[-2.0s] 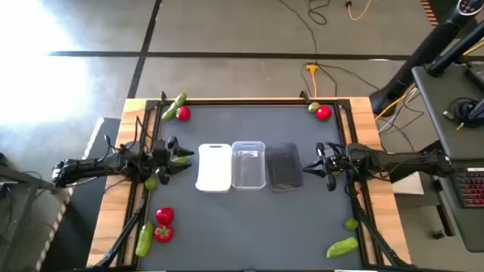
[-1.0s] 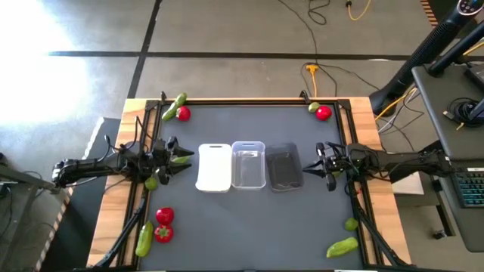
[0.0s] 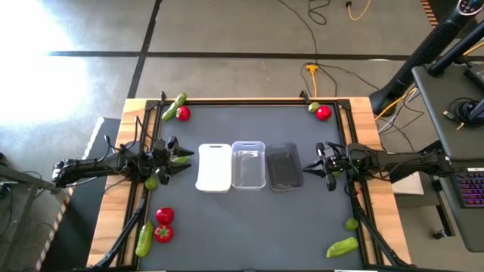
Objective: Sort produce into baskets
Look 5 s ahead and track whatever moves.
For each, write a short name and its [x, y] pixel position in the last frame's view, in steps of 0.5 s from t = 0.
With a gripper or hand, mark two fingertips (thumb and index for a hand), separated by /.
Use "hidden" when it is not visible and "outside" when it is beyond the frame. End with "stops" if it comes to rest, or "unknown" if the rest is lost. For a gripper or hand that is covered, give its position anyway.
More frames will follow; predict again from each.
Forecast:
robot's left gripper: [194, 155]/[192, 165] [194, 155]/[192, 165] [194, 155]/[192, 165] [194, 155]/[192, 165] [193, 153]/[191, 163] [189, 149]/[185, 158] [184, 145]/[178, 153] [183, 145]/[178, 153] [187, 144]/[183, 152] [185, 147]/[184, 156] [183, 136]/[186, 145]
robot's right gripper: [302, 171]/[302, 171] [299, 165]/[299, 165] [281, 160]/[281, 160] [324, 163]/[324, 162] [327, 175]/[334, 165] [337, 178]/[341, 165] [335, 178]/[339, 166] [334, 170]/[338, 161] [282, 150]/[288, 143] [278, 162]/[282, 153] [284, 163]/[291, 151]

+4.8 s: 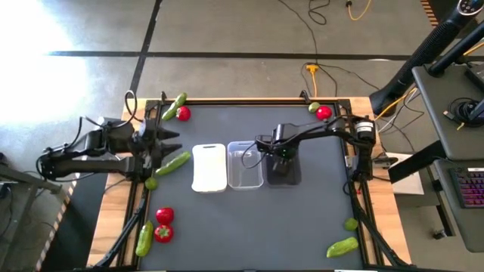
green lime: [314, 107] [314, 107] [314, 107] [313, 108] [306, 115] [294, 131] [282, 146] [275, 155] stops
robot's left gripper: [180, 135]/[183, 145] [185, 135]/[188, 145] [190, 136]/[194, 144] [200, 135]/[204, 142] [178, 127]/[183, 134] [174, 127]/[177, 136] [175, 143]/[173, 154] [171, 145]/[167, 156] [180, 151]/[176, 164] [193, 168]/[187, 179] [198, 140]/[201, 148]
robot's right gripper: [287, 164]/[291, 153] [291, 128]/[302, 117] [307, 105]/[320, 98] [305, 109]/[318, 106] [301, 110]/[311, 108] [278, 135]/[289, 131] [269, 156]/[280, 154] [267, 157]/[282, 153] [299, 201]/[316, 192] [342, 226]/[346, 207] [358, 234]/[351, 215]

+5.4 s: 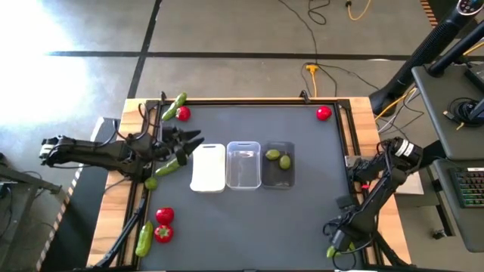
robot's left gripper: [201, 132]/[204, 138] [198, 129]/[200, 134] [197, 141]/[197, 146] [189, 170]/[190, 174] [172, 180]/[175, 185] [161, 188]/[166, 201] [154, 175]/[153, 190] [155, 175]/[154, 190] [157, 185]/[156, 198] [149, 189]/[152, 202] [147, 199]/[159, 207]
robot's right gripper: [359, 231]/[352, 215] [345, 226]/[343, 220] [283, 187]/[285, 181] [270, 172]/[272, 167] [275, 175]/[279, 166] [275, 169]/[283, 156] [279, 177]/[287, 164] [278, 177]/[287, 165] [278, 177]/[287, 165] [281, 178]/[290, 167] [288, 178]/[295, 166]

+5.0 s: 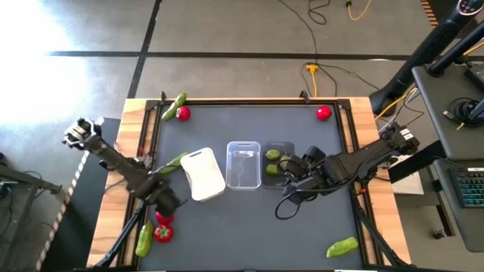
green lime: hidden [154, 192] hidden hidden hidden hidden hidden [209, 199] hidden hidden [248, 230]
robot's left gripper: [147, 199]/[159, 207] [139, 194]/[153, 197] [142, 188]/[156, 190] [150, 185]/[164, 186] [161, 178]/[175, 177] [170, 180]/[183, 179] [169, 180]/[176, 181] [213, 196]/[217, 203] [242, 226]/[244, 234] [247, 228]/[250, 237] [234, 214]/[240, 231]
robot's right gripper: [288, 178]/[295, 166] [289, 177]/[296, 164] [293, 188]/[299, 175] [294, 190]/[299, 177] [293, 188]/[297, 174] [293, 188]/[297, 174] [296, 188]/[299, 173] [295, 201]/[296, 185] [288, 237]/[289, 221] [283, 246]/[285, 230] [269, 246]/[271, 227]

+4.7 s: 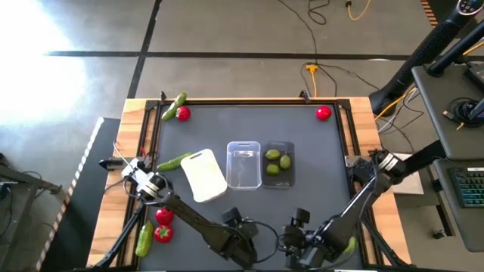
green lime: hidden [248, 230] hidden hidden [253, 214] hidden [283, 174] hidden hidden hidden hidden
hand on the left: outside outside outside outside outside outside outside outside outside [162, 267]/[147, 250] [160, 270]/[147, 262]
robot's left gripper: [246, 224]/[252, 236] [225, 212]/[232, 230] [196, 214]/[206, 229] [194, 213]/[203, 226] [196, 187]/[205, 200] [199, 150]/[209, 162] [194, 128]/[205, 137] [179, 115]/[191, 122] [181, 106]/[188, 118] [180, 108]/[187, 121] [181, 114]/[187, 123]
robot's right gripper: [281, 245]/[283, 229] [259, 243]/[260, 223] [247, 238]/[246, 221] [246, 237]/[245, 225] [262, 202]/[263, 193] [280, 182]/[282, 176] [280, 177]/[281, 170] [279, 177]/[284, 168] [272, 169]/[283, 157] [275, 176]/[287, 164] [275, 177]/[287, 164]

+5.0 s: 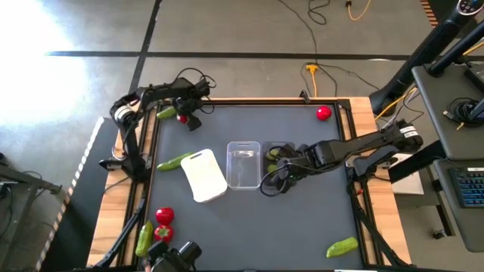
red tomato: [184, 116] [196, 138] hidden hidden hidden hidden [207, 159] [207, 158] [208, 158] [208, 157] hidden
robot's left gripper: [181, 114]/[187, 123] [190, 137]/[197, 147] [190, 181]/[199, 192] [198, 171]/[203, 184] [197, 160]/[198, 174] [197, 151]/[195, 166] [184, 152]/[189, 168] [190, 174]/[195, 190] [192, 156]/[201, 170] [203, 140]/[212, 150] [208, 129]/[217, 140]
robot's right gripper: [275, 177]/[287, 164] [276, 174]/[285, 159] [278, 174]/[282, 156] [283, 180]/[289, 164] [285, 187]/[292, 173] [284, 187]/[292, 172] [282, 168]/[291, 154] [285, 135]/[297, 126] [299, 112]/[315, 110] [311, 106]/[327, 106] [314, 112]/[329, 107]

